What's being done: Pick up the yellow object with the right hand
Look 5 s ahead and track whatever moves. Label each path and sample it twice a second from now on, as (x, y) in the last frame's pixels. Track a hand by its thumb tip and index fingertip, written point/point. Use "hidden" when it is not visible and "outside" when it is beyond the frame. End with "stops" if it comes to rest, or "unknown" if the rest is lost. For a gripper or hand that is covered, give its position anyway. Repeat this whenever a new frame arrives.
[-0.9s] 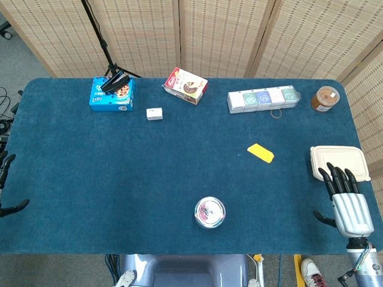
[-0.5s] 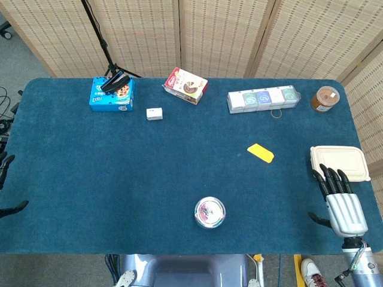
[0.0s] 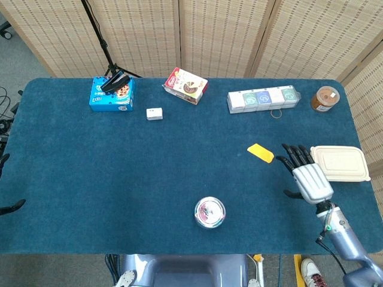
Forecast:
right robot hand: (284, 191)/(276, 157) (269, 179)/(259, 148) (260, 169)/(249, 141) (263, 166)/(251, 138) (265, 165)/(253, 138) (265, 162)/(253, 136) (263, 158)/(251, 132) (264, 154)/(254, 132) (264, 150)/(258, 137) (263, 149)/(258, 140) (262, 148)/(257, 142)

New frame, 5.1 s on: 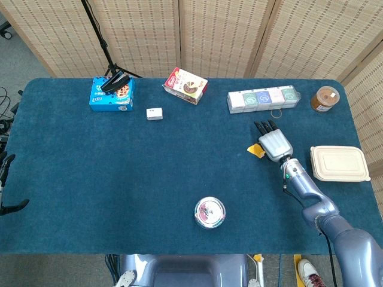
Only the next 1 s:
yellow strip: (257, 151) (243, 145) (233, 133)
right robot hand: (262, 148)/(257, 142) (242, 142)/(238, 135) (234, 133)/(231, 127)

